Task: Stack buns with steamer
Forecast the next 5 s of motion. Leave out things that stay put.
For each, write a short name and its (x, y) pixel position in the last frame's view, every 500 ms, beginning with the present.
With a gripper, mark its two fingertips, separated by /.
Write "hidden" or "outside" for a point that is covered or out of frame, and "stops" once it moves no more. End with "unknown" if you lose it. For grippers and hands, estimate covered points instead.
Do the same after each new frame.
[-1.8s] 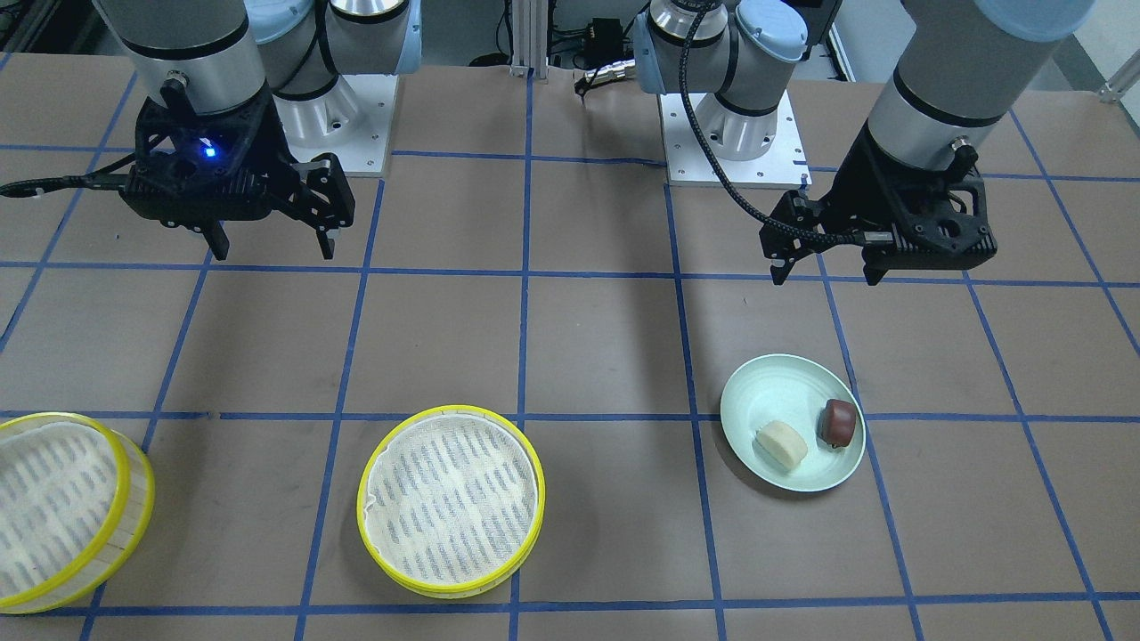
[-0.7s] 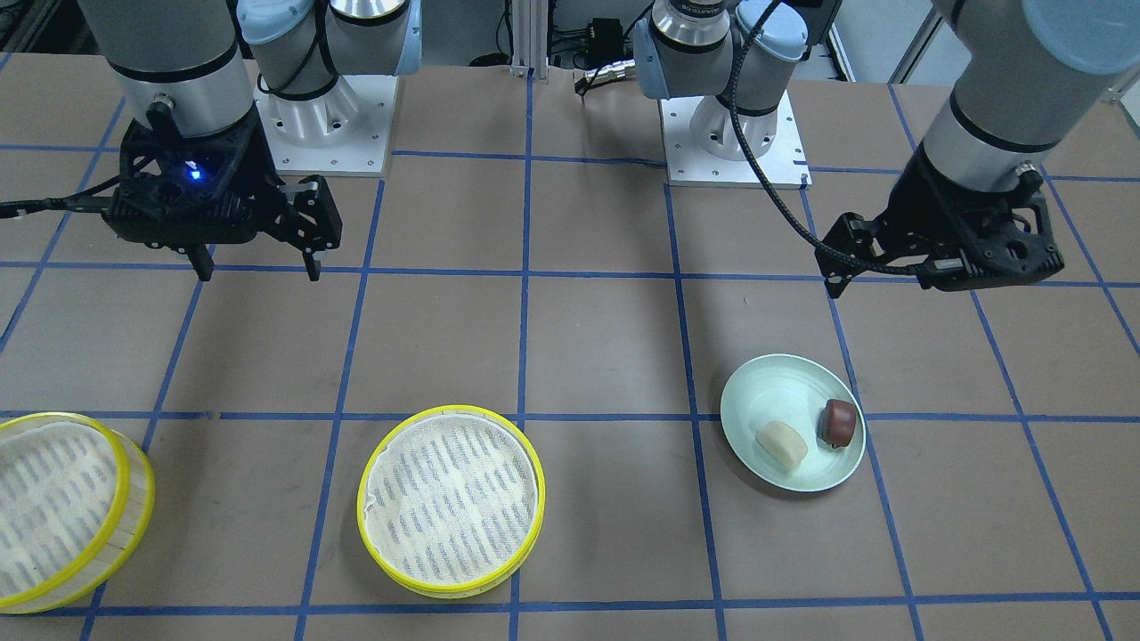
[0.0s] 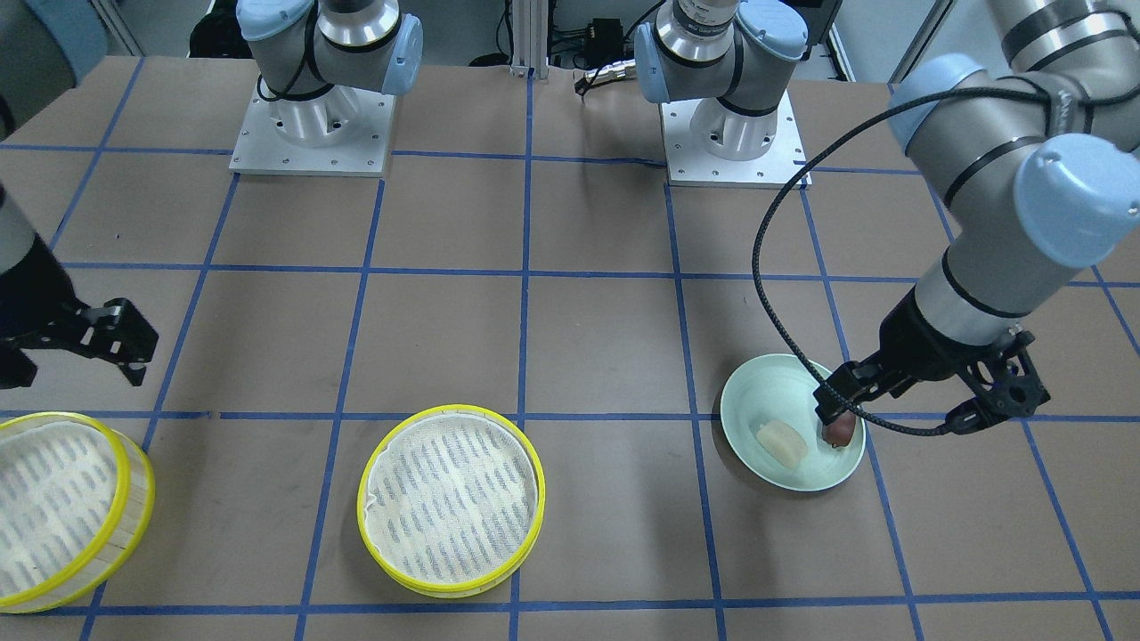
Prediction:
white bun: (780, 445) (780, 445) (780, 445) (780, 445) (791, 476) (683, 488) (533, 492) hidden hidden (436, 484) (429, 486)
yellow-rimmed steamer tray: (50, 513) (50, 513) (50, 513) (50, 513) (50, 513) (41, 500) (29, 483) (34, 468) (46, 454) (95, 449) (182, 455)
robot's left gripper: (887, 396)/(824, 421) (832, 437)/(782, 467) (808, 433)/(763, 461) (787, 446)/(772, 456) (802, 472)/(797, 476) (691, 509)/(687, 513) (536, 510)/(532, 513) (477, 473)/(468, 477) (506, 464)/(458, 486) (538, 477)/(481, 503) (686, 488)/(626, 512)
robot's right gripper: (139, 377)/(38, 377) (12, 446)/outside outside outside outside outside outside outside outside outside (56, 442)/(46, 441)

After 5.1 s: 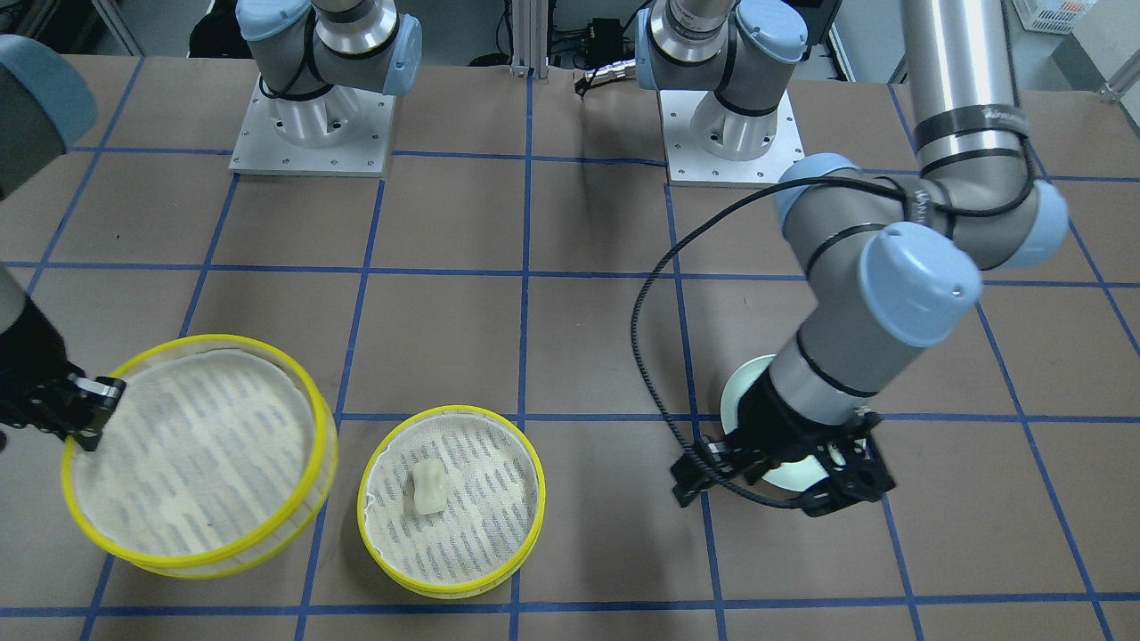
brown bun: hidden (837, 422) (837, 422) (837, 422) (841, 422) (854, 423) (873, 424) (862, 425) (770, 432) (677, 439) (587, 447)
yellow-rimmed steamer tray: (199, 456) (347, 465) (420, 470) (440, 473) (452, 478) (443, 485) stops
robot's left gripper: (739, 483)/(677, 504) (943, 441)/(867, 444) (898, 451)/(830, 444) (873, 448)/(812, 439) (844, 430)/(817, 427) (850, 434)/(844, 433) (881, 436)/(876, 436) (882, 431)/(878, 431) (824, 435)/(819, 436) (712, 440)/(708, 441) (596, 453)/(591, 454)
robot's right gripper: (93, 442)/(83, 441) (283, 432)/(275, 431) (332, 462)/(325, 461) (361, 456)/(354, 455) (368, 458)/(361, 457) (355, 467)/(348, 465) (357, 467)/(350, 466) (359, 466)/(352, 465) (369, 466)/(336, 460) (348, 444)/(268, 434) (274, 328)/(184, 320)

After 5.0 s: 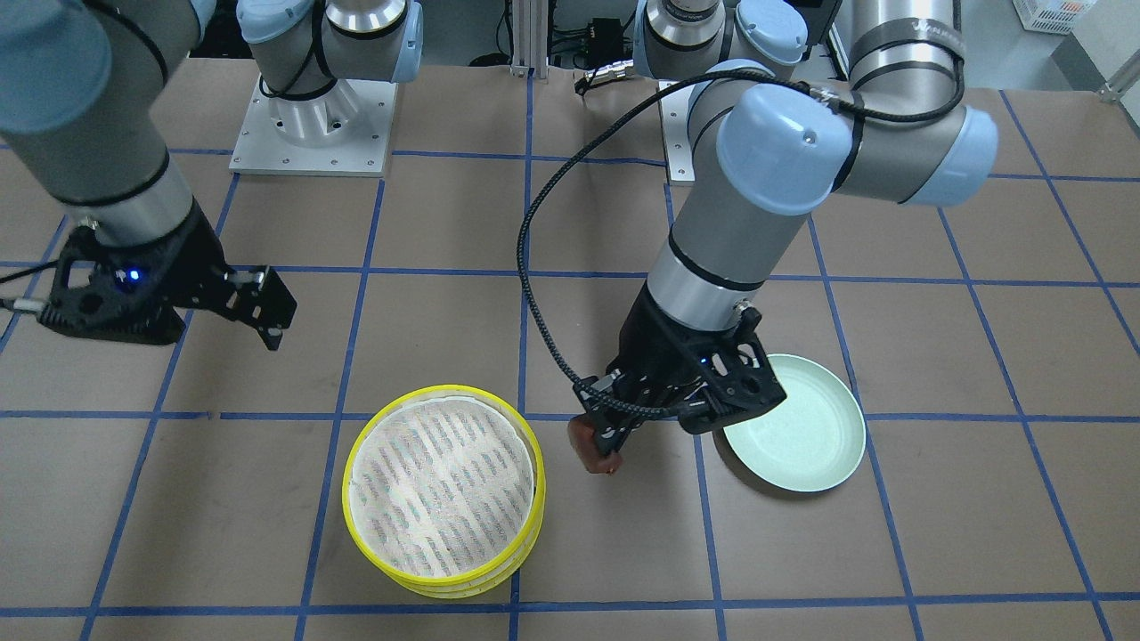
brown bun: (593, 445) (524, 467) (515, 474) stops
robot's left gripper: (606, 451)/(602, 453) (530, 475)/(525, 476) (518, 478)/(513, 480) (536, 462)/(498, 477) (635, 425)/(567, 446) (813, 382)/(738, 396) (880, 291)/(798, 303) (864, 271)/(782, 279) (851, 275)/(767, 275) (863, 271)/(778, 273) (881, 264)/(793, 268)
robot's right gripper: (275, 341)/(186, 333) (287, 251)/(193, 244) (315, 236)/(219, 232) (321, 238)/(227, 234) (320, 238)/(225, 234) (316, 245)/(219, 241) (315, 248)/(218, 244) (318, 248)/(221, 243) stops

